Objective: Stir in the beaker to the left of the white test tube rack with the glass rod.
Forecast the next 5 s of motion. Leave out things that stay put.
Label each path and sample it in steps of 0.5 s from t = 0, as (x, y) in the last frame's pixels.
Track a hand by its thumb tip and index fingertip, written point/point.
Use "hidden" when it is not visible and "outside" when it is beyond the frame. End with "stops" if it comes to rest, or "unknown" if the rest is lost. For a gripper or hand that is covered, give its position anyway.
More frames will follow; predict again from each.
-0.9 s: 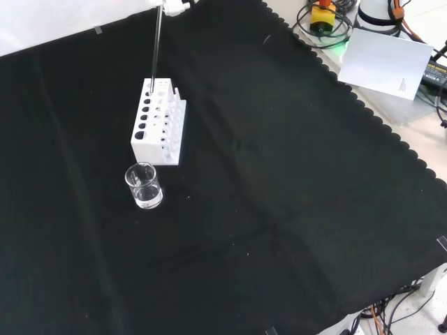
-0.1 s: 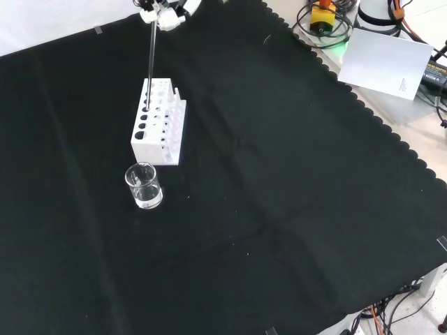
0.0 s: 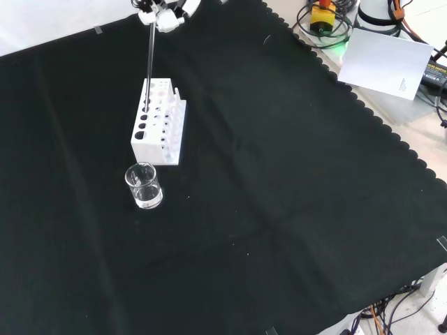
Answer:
glass rod: (150, 59) (150, 79) (149, 103) (146, 116) (140, 117) (135, 118) (135, 128) (135, 137) (140, 142) (146, 148) (136, 153)
white five-fingered robot hand: (158, 24)/(149, 19) (156, 41)/(148, 37) (155, 66)/(146, 64) (151, 79)/(142, 78) (144, 81)/(135, 80) (139, 82)/(130, 80) (137, 93)/(128, 92) (137, 103)/(128, 103) (142, 108)/(133, 110) (148, 117)/(139, 119) (136, 124)/(128, 126)

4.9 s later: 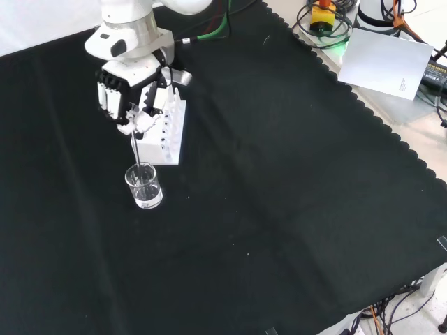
glass rod: (137, 155) (131, 144) (145, 147) (136, 151) (133, 152) (143, 147) (143, 155) (141, 155) (143, 152) (148, 147) (149, 147)
white five-fingered robot hand: (138, 126)/(129, 128) (131, 113)/(122, 114) (146, 114)/(137, 116) (138, 119)/(129, 121) (134, 120)/(125, 122) (144, 113)/(136, 115) (144, 124)/(136, 126) (141, 124)/(133, 127) (144, 121)/(135, 123) (150, 115)/(142, 118) (152, 115)/(143, 117)

